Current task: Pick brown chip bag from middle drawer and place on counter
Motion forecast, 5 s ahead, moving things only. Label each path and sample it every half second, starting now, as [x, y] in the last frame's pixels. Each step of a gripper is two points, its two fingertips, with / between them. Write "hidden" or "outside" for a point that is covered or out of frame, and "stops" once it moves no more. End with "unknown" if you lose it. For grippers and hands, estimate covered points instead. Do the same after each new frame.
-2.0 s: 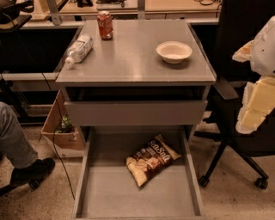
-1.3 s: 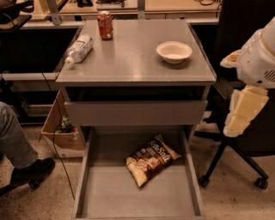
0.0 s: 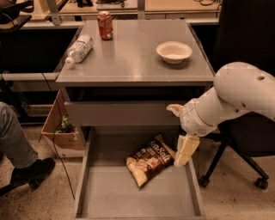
robot gripper: [167, 107]/[177, 165] [166, 108]/[176, 166] [162, 116]/[171, 172] [157, 123]/[166, 175] [152, 132]/[162, 179] [150, 137]/[159, 182] [148, 138]/[156, 182] [145, 140]/[149, 180] [144, 143]/[146, 179] [143, 147]/[144, 176] [142, 151]/[143, 173]

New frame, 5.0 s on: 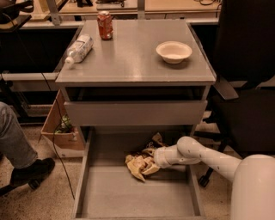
brown chip bag: [150, 158] [150, 158] [150, 158] [151, 157] [154, 155] [153, 155] [150, 152] [150, 132] [150, 111] [150, 100] [147, 79]
robot gripper: [142, 151]/[143, 173] [143, 152]/[143, 171] [144, 154]/[144, 170] [146, 154]/[145, 169] [149, 153]/[148, 168] [147, 153]/[146, 169] [142, 149]/[142, 166] [141, 130]/[142, 148] [143, 109]/[144, 128] [144, 97]/[145, 117] [141, 77]/[142, 96]

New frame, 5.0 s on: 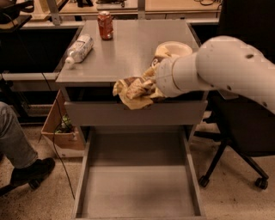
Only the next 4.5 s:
brown chip bag: [147, 79] [136, 59] [127, 49] [121, 50] [116, 49] [115, 53] [116, 61] [117, 61] [118, 63] [119, 64]
white paper bowl: [174, 52] [174, 52] [174, 52] [173, 52] [173, 52] [170, 51] [168, 50] [170, 51] [176, 53] [179, 53]
robot gripper: [141, 77]/[142, 96] [130, 56]/[132, 74] [121, 46]/[123, 63] [116, 46]/[118, 63] [110, 46]/[113, 62] [108, 37]/[112, 66] [107, 24]/[113, 73] [112, 21]/[118, 73] [127, 16]/[134, 74] [137, 12]/[145, 74]

